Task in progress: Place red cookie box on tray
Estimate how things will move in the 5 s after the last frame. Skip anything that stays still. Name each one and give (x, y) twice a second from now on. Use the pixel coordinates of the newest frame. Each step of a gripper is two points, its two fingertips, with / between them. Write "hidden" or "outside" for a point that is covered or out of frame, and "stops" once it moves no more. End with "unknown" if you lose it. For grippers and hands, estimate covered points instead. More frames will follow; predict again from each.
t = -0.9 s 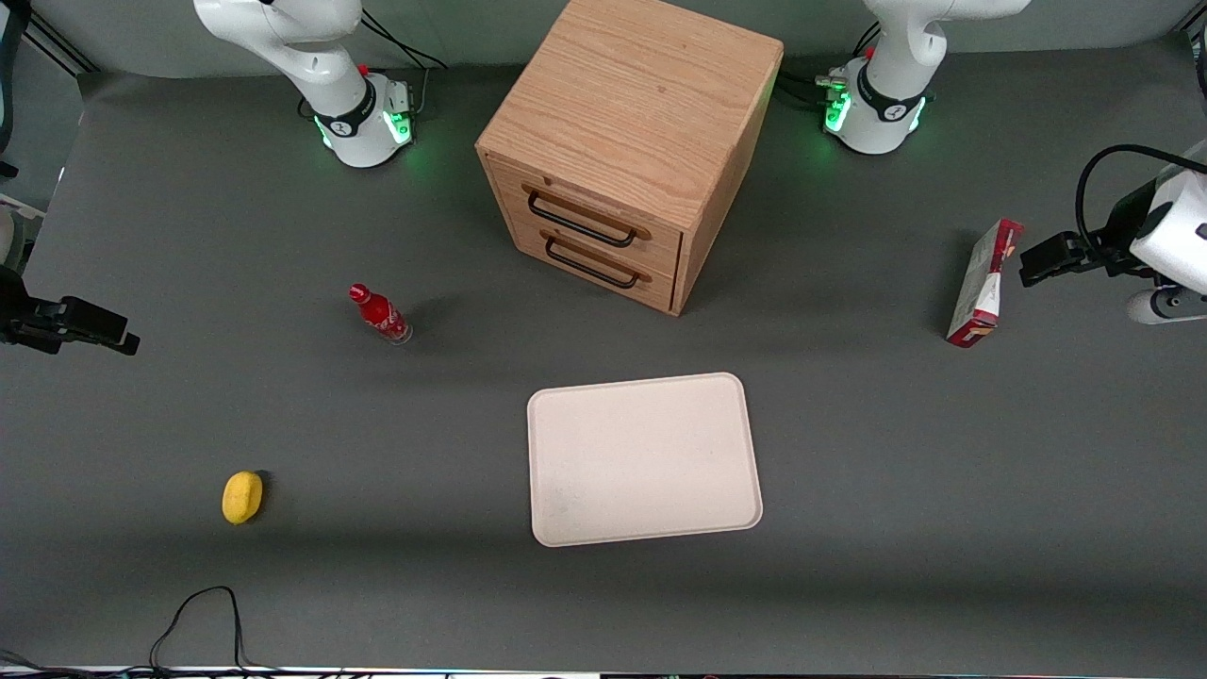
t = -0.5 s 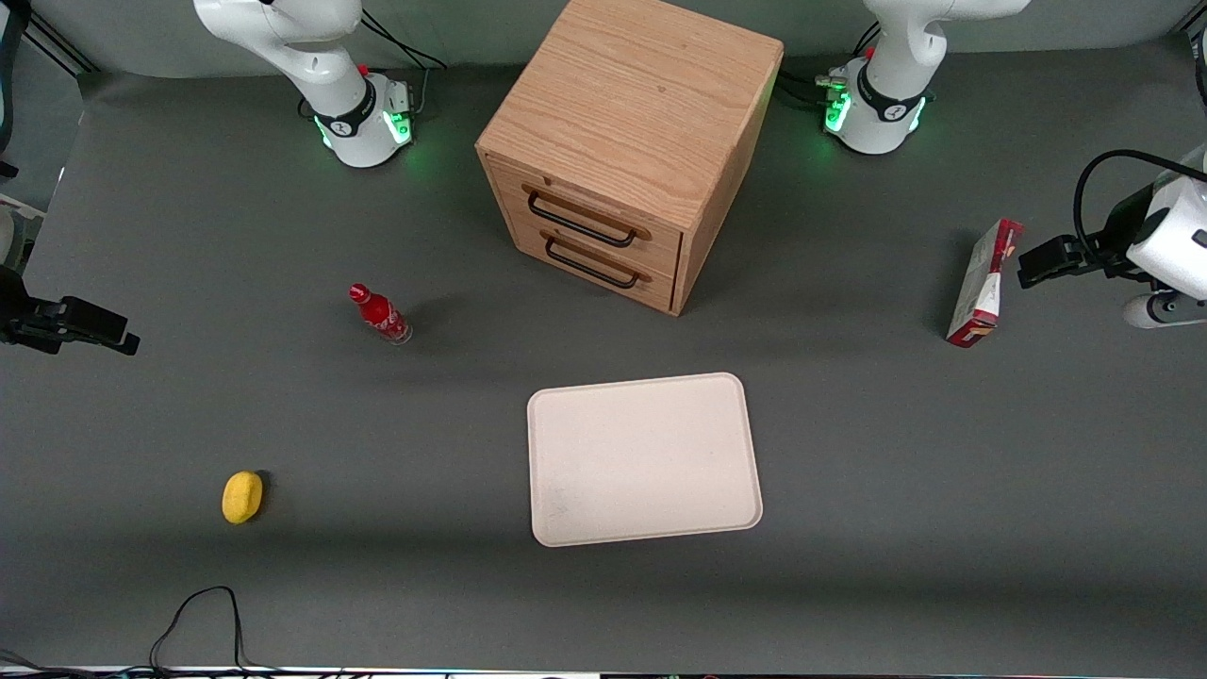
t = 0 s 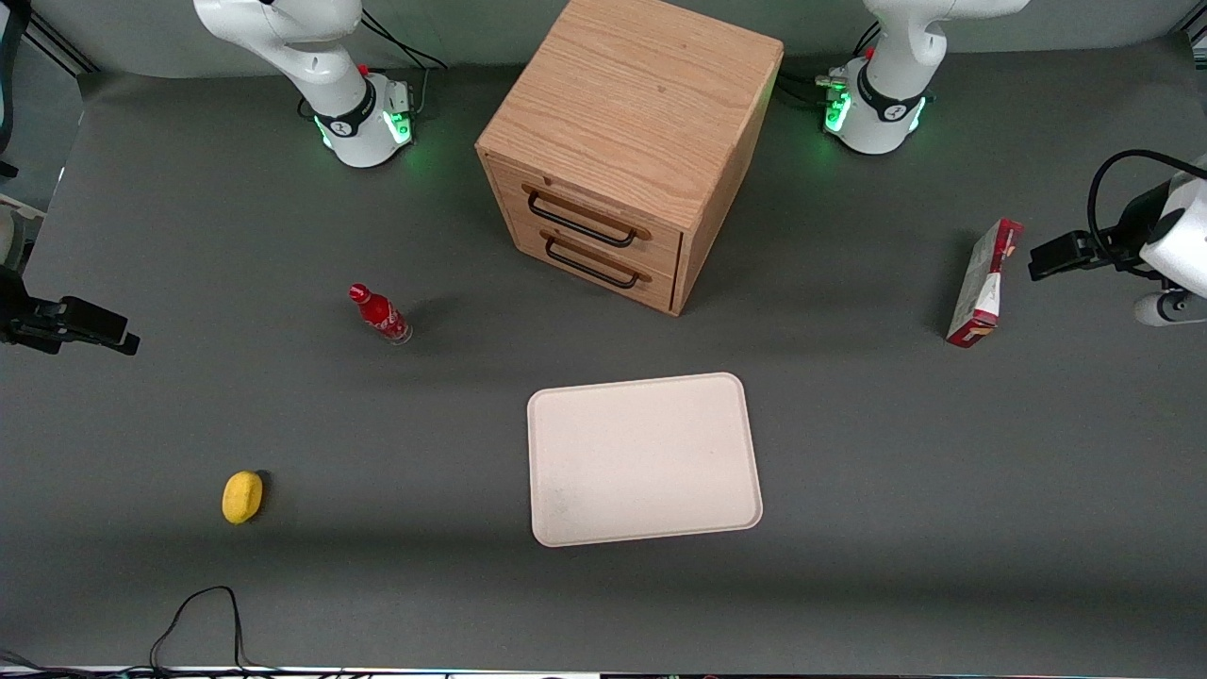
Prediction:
red cookie box: (984, 283) (984, 283) (984, 283) (984, 283) (984, 283) (984, 283) (984, 283) (984, 283) (984, 283) (995, 288) (1101, 261)
gripper: (1034, 273)/(1112, 264) (1123, 238)/(1205, 235) (1178, 207)/outside (1113, 212)/(1183, 218) (1019, 259)/(1077, 265) (980, 279)/(1034, 288) (968, 272)/(1019, 284) (970, 271)/(1019, 283) (980, 277)/(998, 281) (996, 282)/(997, 283) (1104, 260)/(1106, 260)

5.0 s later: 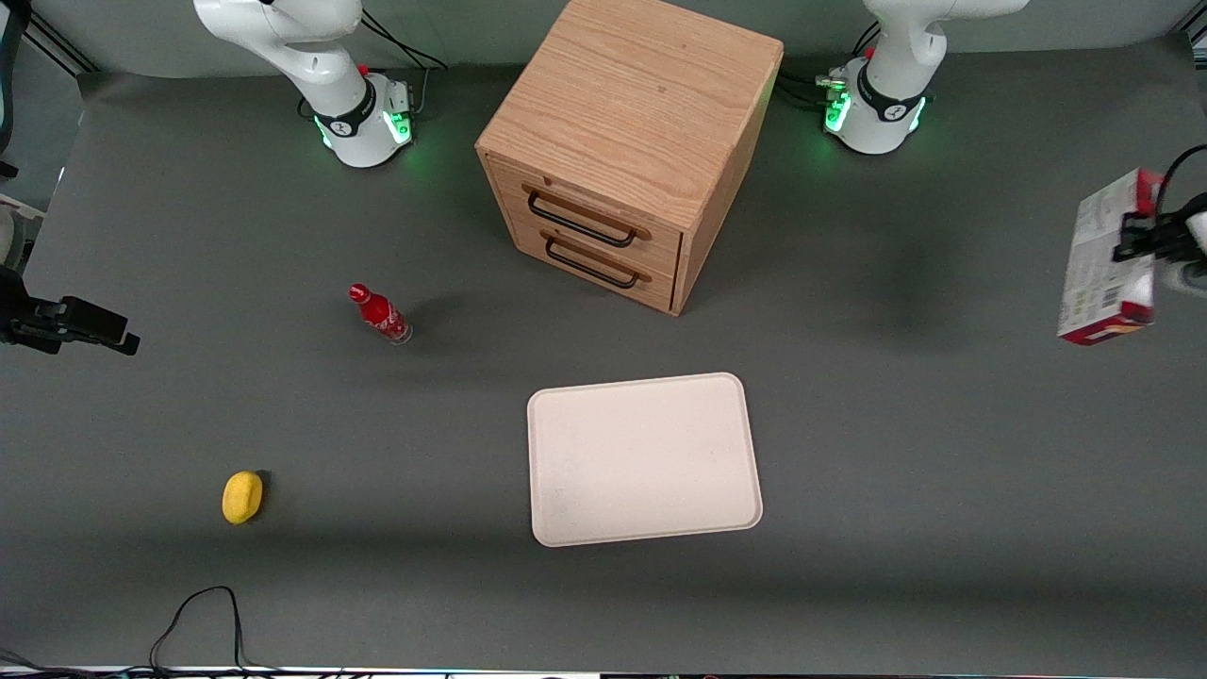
red cookie box: (1109, 258) (1073, 277) (1005, 305) (818, 396) (739, 442) (726, 451) stops
gripper: (1113, 256)/(1116, 256) (1171, 247)/(1174, 248) (1010, 302)/(1012, 302) (805, 403)/(807, 403) (744, 443)/(745, 443) (728, 447)/(729, 447) (728, 449)/(732, 448) (729, 459)/(774, 450) (812, 399)/(876, 388) (955, 299)/(1025, 293) (1017, 248)/(1091, 243)

